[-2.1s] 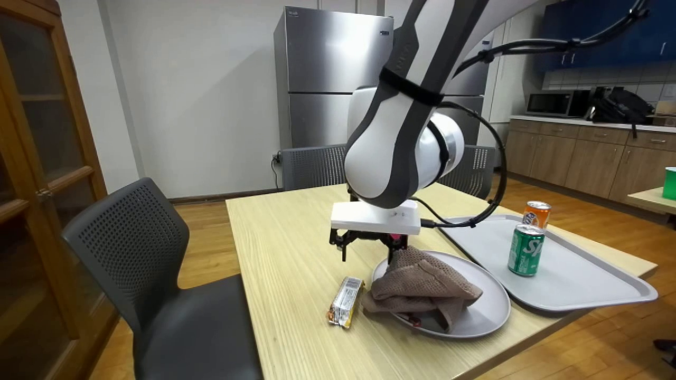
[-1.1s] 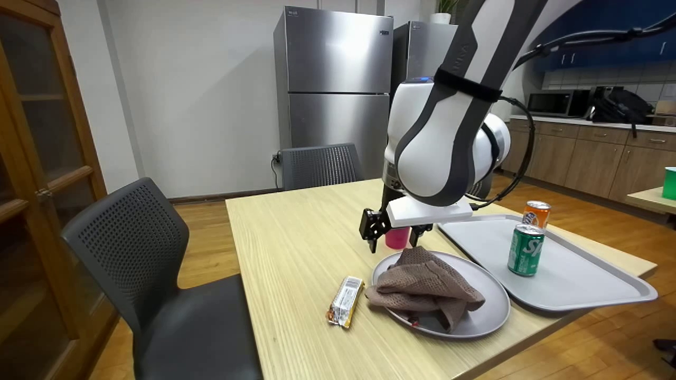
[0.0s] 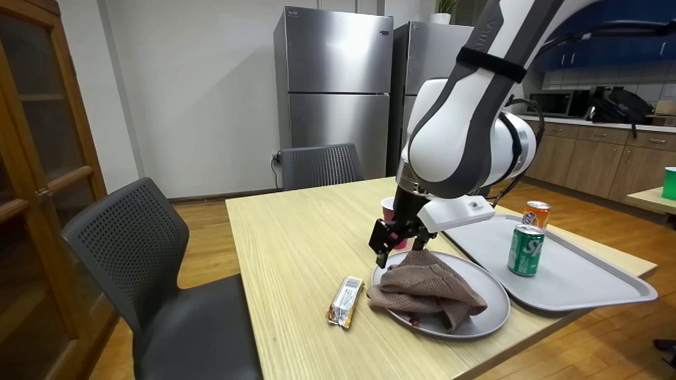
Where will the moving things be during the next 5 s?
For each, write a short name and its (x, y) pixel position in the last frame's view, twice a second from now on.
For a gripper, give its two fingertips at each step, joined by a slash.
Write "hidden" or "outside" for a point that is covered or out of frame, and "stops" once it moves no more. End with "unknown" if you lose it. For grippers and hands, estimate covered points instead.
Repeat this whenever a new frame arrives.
gripper: (413, 254)/(382, 266) (414, 255)/(383, 267) (414, 255)/(384, 267) (414, 255)/(384, 267) (412, 249)/(382, 261) (418, 246)/(391, 260) (430, 247)/(405, 263) (429, 255)/(405, 272) (432, 264)/(410, 284) (433, 279)/(413, 304) (433, 283)/(414, 310)

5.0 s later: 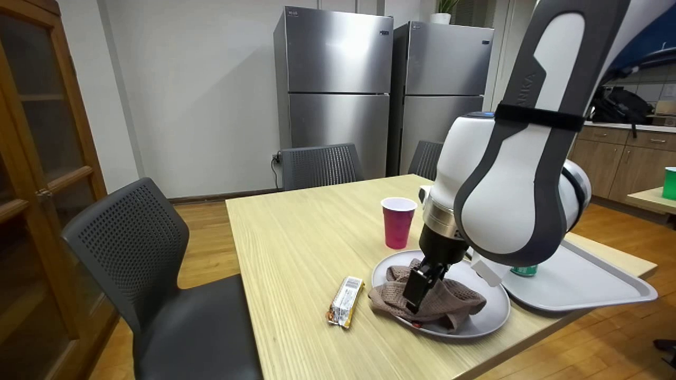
brown waffle towel: (427, 299) (426, 298) (425, 297) (422, 292) (417, 278) (412, 261) (408, 244) (404, 228) (398, 232) (392, 236) (378, 251)
gripper: (433, 283)/(414, 310) (425, 292)/(415, 305) (420, 296)/(418, 299) (417, 286)/(414, 288) (410, 265)/(408, 267) (400, 253)/(397, 255) (394, 237)/(391, 238) (401, 214)/(398, 215) (397, 214)/(394, 215) (387, 222)/(384, 223) (374, 230)/(370, 232)

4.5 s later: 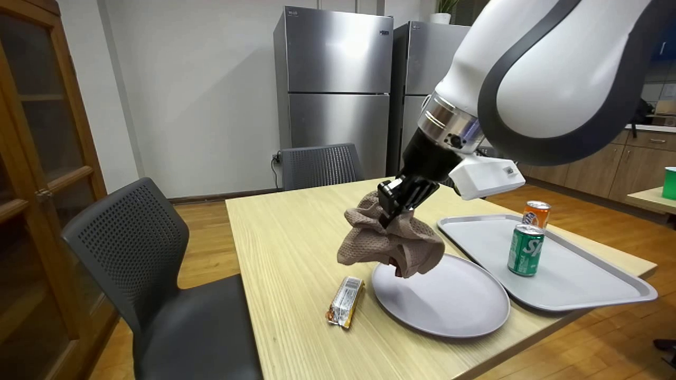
brown waffle towel: (392, 236) (377, 252) (362, 267) (361, 275) (362, 282) (362, 289) (361, 292) (361, 301) (347, 323) (340, 333) (340, 333)
red and brown candy bar: hidden hidden (369, 294) (370, 300) (372, 306) (373, 312) (373, 315) (376, 321) (361, 342) hidden hidden
gripper: (386, 222)/(383, 224) (373, 231)/(369, 233) (356, 248)/(353, 250) (349, 266)/(345, 269) (354, 271)/(350, 273) (356, 269)/(352, 271) (355, 273)/(352, 276) (354, 284)/(351, 288) (341, 310)/(337, 314) (345, 303)/(324, 327) (344, 285)/(313, 318)

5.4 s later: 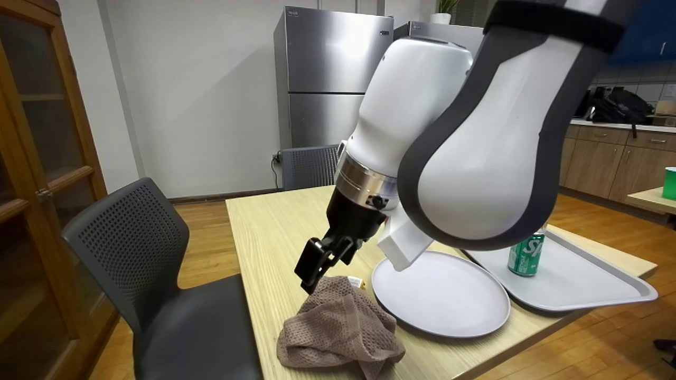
gripper: (341, 261)/(309, 289) (352, 232)/(320, 255) (376, 213)/(346, 232) (417, 198)/(388, 213) (457, 189)/(428, 200) (485, 189)/(455, 199) (511, 191)/(480, 200) (513, 192)/(481, 200) (513, 192)/(481, 201) (528, 202)/(493, 208) (553, 202)/(516, 207)

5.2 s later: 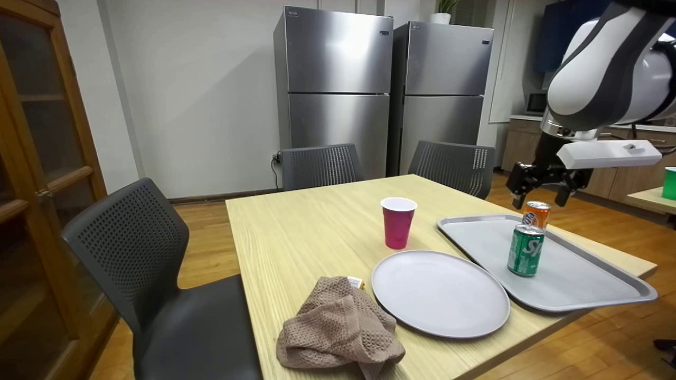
gripper: (557, 203)/(519, 207) (547, 211)/(510, 215) (547, 218)/(510, 222) (549, 227)/(512, 232) (549, 229)/(512, 234) (549, 230)/(512, 234) (546, 242)/(510, 247) stops

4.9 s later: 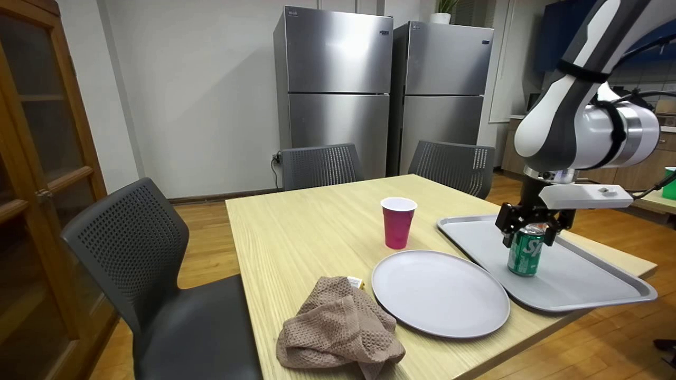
green Sprite can: (525, 250) (525, 250) (526, 250) (524, 247) (518, 237) (507, 236) (487, 247) (469, 259) (459, 273) (456, 282) (452, 291)
gripper: (545, 243)/(509, 246) (545, 244)/(510, 247) (539, 247)/(515, 250) (535, 245)/(512, 247) (531, 234)/(509, 237) (517, 233)/(495, 237) (494, 243)/(472, 247) (479, 253)/(458, 260) (468, 267)/(448, 275) (464, 279)/(444, 289) (462, 281)/(440, 292)

